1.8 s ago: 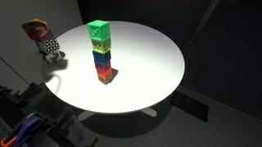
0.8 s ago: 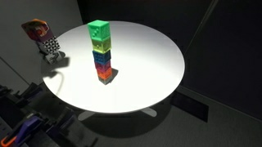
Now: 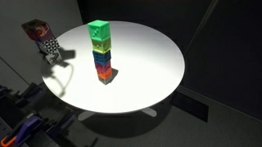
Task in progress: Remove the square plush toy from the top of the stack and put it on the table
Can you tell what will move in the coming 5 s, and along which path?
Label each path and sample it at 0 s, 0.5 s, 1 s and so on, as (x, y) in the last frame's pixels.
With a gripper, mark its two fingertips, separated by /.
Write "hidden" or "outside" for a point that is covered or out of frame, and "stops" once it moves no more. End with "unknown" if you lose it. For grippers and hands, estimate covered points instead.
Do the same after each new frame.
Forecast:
gripper: outside outside outside (33, 0)/outside outside (35, 2)/outside (43, 10)/(28, 7) (42, 14)/(27, 11) (39, 16)/(25, 13) (39, 21)/(26, 17) (40, 25)/(26, 21)

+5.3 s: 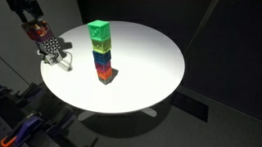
orange and purple plush cube: (38, 31) (38, 32) (40, 32) (43, 31) (48, 29) (53, 27) (59, 31) (64, 40) (67, 46) (70, 49) (73, 50)
gripper: (40, 26)/(26, 23) (41, 28)/(27, 25) (40, 30)/(32, 28) (40, 28)/(35, 26) (42, 22)/(38, 21) (51, 22)/(46, 21) (58, 28)/(53, 28) (63, 37)/(58, 36) (66, 44)/(62, 43) (72, 47)/(68, 46) (74, 47)/(70, 46)

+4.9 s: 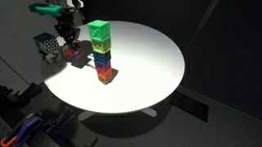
orange and purple plush cube: (73, 50) (73, 50) (76, 53) (80, 58) (82, 62) stops
gripper: (74, 47)/(69, 46) (73, 47)/(69, 46) (76, 50)/(72, 49) (79, 55)/(75, 54) (81, 59)/(78, 58) (84, 60)/(75, 57) (82, 57)/(71, 53) (80, 50)/(68, 46) (76, 42)/(63, 39) (70, 37)/(58, 33) (63, 35)/(53, 30)

